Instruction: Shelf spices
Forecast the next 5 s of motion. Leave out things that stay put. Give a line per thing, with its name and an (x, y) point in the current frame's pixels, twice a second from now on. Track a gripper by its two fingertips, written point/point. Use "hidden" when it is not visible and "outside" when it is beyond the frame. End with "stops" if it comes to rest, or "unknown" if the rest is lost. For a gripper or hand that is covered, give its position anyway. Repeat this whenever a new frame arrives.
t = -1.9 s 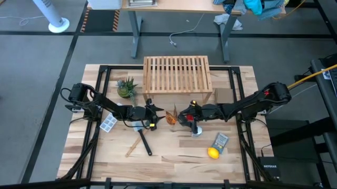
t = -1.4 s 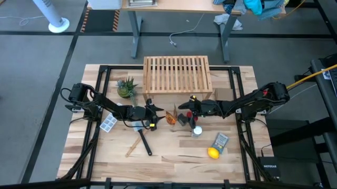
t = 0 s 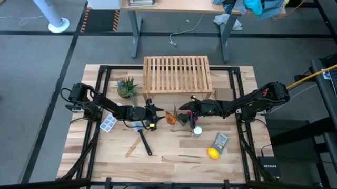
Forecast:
orange spice pouch: (175, 113) (175, 113) (170, 112) stops
robot's left gripper: (164, 110)/(165, 116) (164, 110)/(165, 116) (164, 111)/(165, 117) (164, 111)/(166, 117) (166, 111)/(167, 117) (169, 111)/(170, 118) (169, 111)/(170, 118) (168, 111)/(169, 118) (168, 113)/(169, 119) (168, 116)/(169, 118) (168, 117)/(168, 117)
robot's right gripper: (178, 115)/(179, 109) (178, 110)/(178, 109) (172, 112)/(172, 112) (171, 113)/(171, 113) (171, 114)/(171, 114) (171, 114)/(171, 113) (170, 114)/(170, 114) (172, 112)/(172, 112) stops

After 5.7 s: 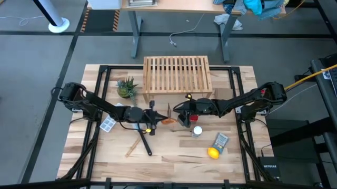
orange spice pouch: (169, 121) (164, 107) (158, 86) (157, 70) (163, 68) (165, 69) (164, 69) (163, 70) (161, 71) stops
robot's left gripper: (168, 118)/(168, 118) (163, 107)/(163, 107) (152, 79)/(152, 79) (151, 64)/(151, 64) (163, 62)/(163, 62) (163, 64)/(163, 64) (160, 64)/(160, 64) (158, 67)/(158, 67) (157, 69)/(157, 70) (151, 67)/(151, 68) (149, 81)/(150, 87)

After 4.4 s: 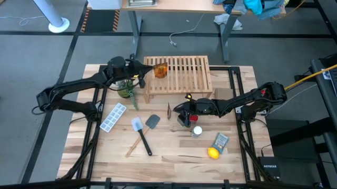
orange spice pouch: (161, 70) (160, 70) (159, 77) (159, 81) (159, 81) (158, 79) (158, 76) (158, 72) stops
robot's left gripper: (152, 67)/(152, 67) (150, 75)/(151, 80) (151, 103)/(151, 108) (151, 102)/(152, 106) (152, 110)/(152, 114) (153, 107)/(153, 109) (154, 99)/(154, 99) (154, 93)/(154, 93) (155, 100)/(155, 100) (132, 101)/(132, 101) (134, 116)/(134, 116)
robot's right gripper: (173, 110)/(173, 110) (173, 110)/(173, 110) (173, 112)/(173, 112) (173, 112)/(173, 112) (173, 110)/(173, 110) (173, 110)/(173, 109) (173, 110)/(173, 109) (173, 110)/(173, 109) (173, 110)/(173, 110) (176, 109)/(176, 109) (192, 108)/(192, 108)

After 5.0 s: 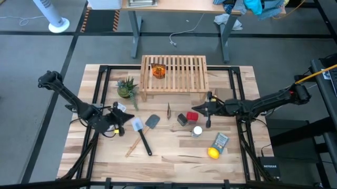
robot's left gripper: (134, 116)/(134, 116) (142, 122)/(142, 122) (147, 122)/(147, 122) (151, 120)/(151, 120) (152, 113)/(153, 117) (152, 110)/(153, 117) (162, 112)/(163, 119) (169, 113)/(170, 120) (167, 116)/(168, 123) (169, 117)/(169, 124) (170, 114)/(171, 121)
robot's right gripper: (192, 108)/(192, 108) (192, 110)/(192, 109) (192, 110)/(192, 110) (192, 110)/(192, 110) (192, 110)/(192, 110) (190, 112)/(190, 112) (186, 112)/(186, 112) stops

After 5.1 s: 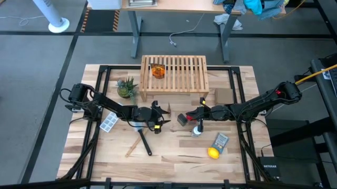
orange spice pouch: (169, 110) (171, 111) (171, 112) (171, 112) (171, 112) (171, 111) (169, 102) (165, 92) (161, 81) stops
robot's left gripper: (170, 113)/(171, 120) (176, 114)/(176, 121) (173, 114)/(174, 121) (161, 105)/(163, 112) (166, 105)/(167, 112) (170, 108)/(170, 109) (170, 106)/(170, 106) (163, 92)/(163, 92) (156, 79)/(156, 79) (156, 77)/(156, 77) (156, 75)/(157, 79)

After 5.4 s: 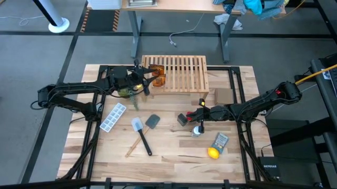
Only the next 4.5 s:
robot's left gripper: (156, 69)/(158, 74) (140, 63)/(142, 68) (126, 88)/(126, 91) (137, 106)/(137, 107) (140, 113)/(140, 115) (141, 114)/(141, 117) stops
robot's right gripper: (186, 116)/(187, 115) (187, 117)/(187, 116) (201, 117)/(201, 117) (207, 121)/(207, 121) (206, 125)/(206, 125) (203, 130)/(203, 130) (199, 132)/(199, 127) (197, 135)/(197, 129) (193, 134)/(194, 128) (193, 140)/(192, 133)

